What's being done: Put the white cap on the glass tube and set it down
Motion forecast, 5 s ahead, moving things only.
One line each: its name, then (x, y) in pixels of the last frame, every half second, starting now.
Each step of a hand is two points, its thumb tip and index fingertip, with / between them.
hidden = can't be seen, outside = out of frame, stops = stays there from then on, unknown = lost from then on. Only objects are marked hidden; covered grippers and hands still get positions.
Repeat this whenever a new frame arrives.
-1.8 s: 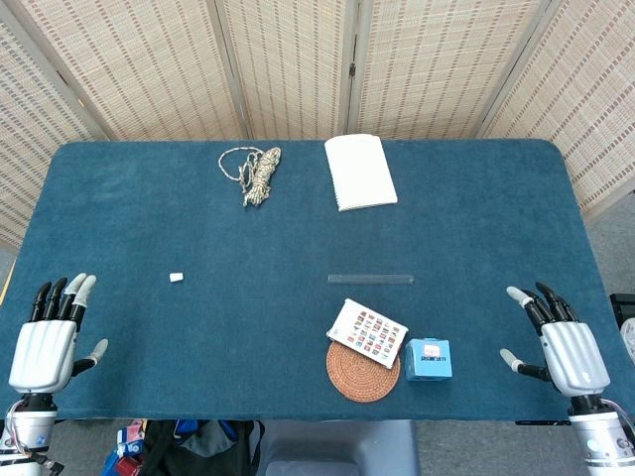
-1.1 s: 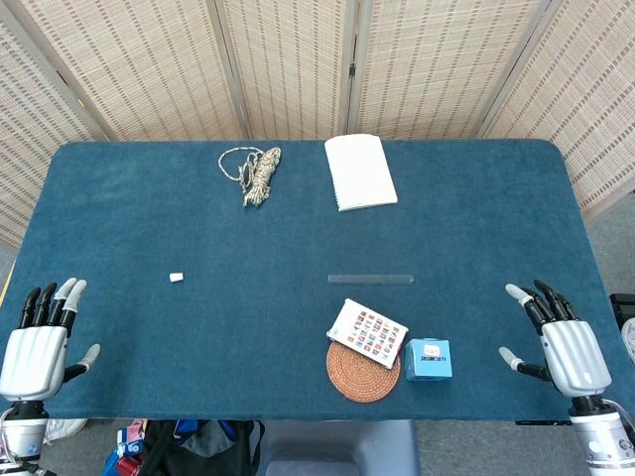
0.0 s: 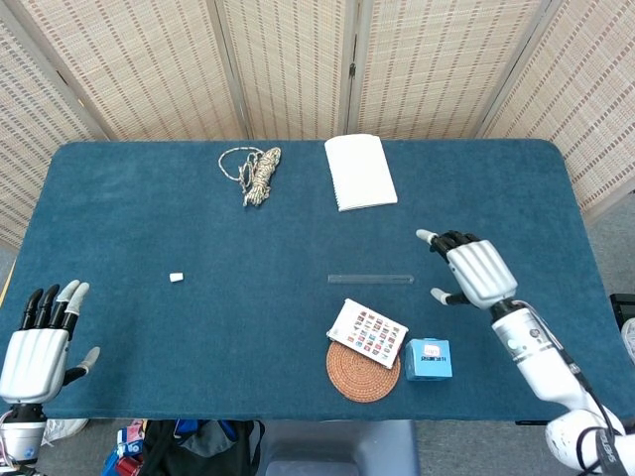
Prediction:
clear glass tube: (371, 280) (371, 280) (371, 280) (371, 280) (371, 280) (371, 280) (371, 279) (370, 274) (382, 259) (411, 252) (427, 259)
left robot hand: (97, 349)/(86, 285) (97, 348)/(87, 284) (97, 349)/(87, 285) (97, 350)/(86, 286) (96, 351)/(86, 287) (96, 351)/(86, 288) (96, 350)/(87, 287) (99, 343)/(94, 279) (123, 312)/(129, 253) (140, 295)/(152, 247) (138, 308)/(141, 264)
right robot hand: (433, 291)/(419, 232) (398, 284)/(385, 246) (378, 285)/(368, 258) (370, 288)/(363, 268) (367, 288)/(362, 272) (366, 286)/(363, 273) (366, 285)/(363, 273) (365, 281)/(362, 268) (376, 267)/(375, 253) (405, 260)/(404, 245) (422, 267)/(421, 253)

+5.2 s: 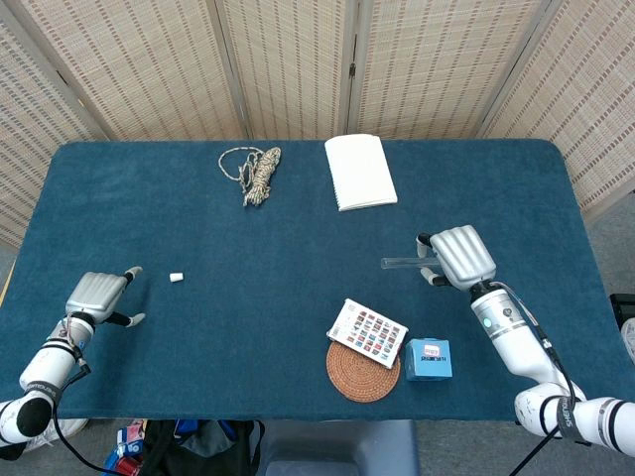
clear glass tube: (428, 262) (430, 265) (434, 266) (438, 265) (442, 265) (444, 265) stops
left robot hand: (143, 316)/(140, 269) (157, 314)/(154, 277) (167, 312)/(165, 277) (174, 310)/(173, 275) (180, 309)/(181, 272) (182, 306)/(183, 268) (178, 293)/(179, 250) (171, 278)/(177, 245) (175, 277)/(181, 257) (183, 280)/(187, 263) (183, 282)/(187, 266)
right robot hand: (423, 270)/(422, 256) (425, 274)/(424, 259) (429, 274)/(428, 260) (433, 273)/(432, 259) (436, 273)/(435, 259) (437, 273)/(437, 259) stops

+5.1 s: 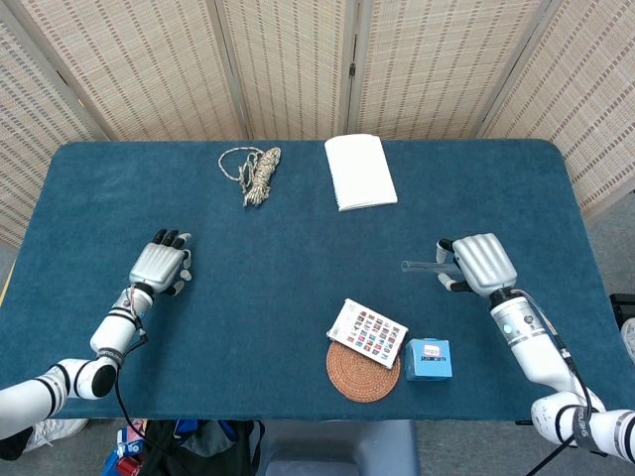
clear glass tube: (447, 268) (447, 268) (447, 268) (448, 268) (449, 268) (445, 269) (422, 271) (372, 275) (336, 274) (322, 269) (318, 266)
small white cap: (186, 275) (186, 275) (186, 275) (186, 275) (186, 275) (188, 272) (204, 263) (230, 255) (250, 255) (263, 258) (269, 259)
left robot hand: (183, 283)/(187, 267) (184, 281)/(186, 267) (184, 281)/(186, 268) (184, 280)/(186, 268) (185, 279)/(186, 268) (187, 276)/(188, 265) (200, 269)/(203, 256) (226, 262)/(229, 248) (246, 262)/(249, 247) (258, 265)/(262, 250) (264, 266)/(268, 251)
right robot hand: (440, 275)/(440, 262) (440, 275)/(440, 262) (440, 275)/(440, 262) (440, 275)/(440, 262) (440, 275)/(442, 262) (438, 275)/(438, 262) (414, 279)/(413, 265) (361, 283)/(359, 269) (322, 281)/(321, 267) (308, 276)/(308, 262) (304, 273)/(304, 259)

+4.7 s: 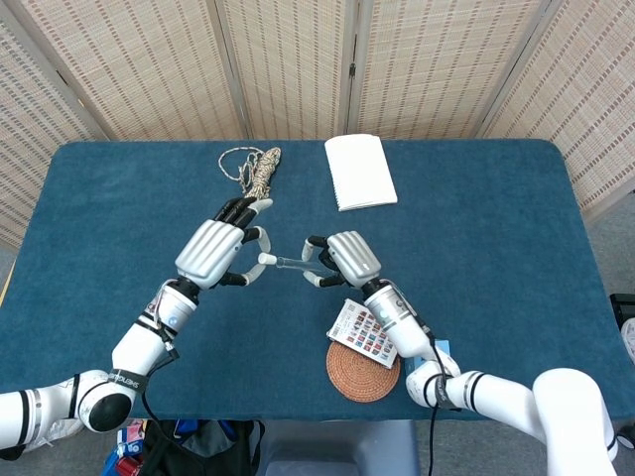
clear glass tube: (319, 267) (318, 266) (316, 266) (316, 267) (316, 267) (328, 265) (331, 269) (330, 272) stops
small white cap: (267, 259) (270, 260) (272, 261) (274, 263) (272, 266) (284, 271) (288, 274) (288, 272) (288, 283) stops
left robot hand: (262, 266)/(266, 251) (265, 266)/(269, 252) (268, 268)/(272, 253) (269, 270)/(273, 255) (260, 273)/(270, 230) (222, 275)/(232, 214) (205, 284)/(213, 224) (202, 289)/(210, 230) (201, 289)/(210, 230) (182, 282)/(186, 224) (126, 294)/(120, 236)
right robot hand: (306, 274)/(306, 260) (303, 272)/(303, 259) (300, 272)/(300, 259) (297, 273)/(297, 260) (300, 274)/(301, 260) (323, 272)/(321, 259) (324, 276)/(323, 263) (323, 278)/(323, 266) (325, 282)/(321, 257) (354, 249)/(348, 234) (453, 260)/(449, 255)

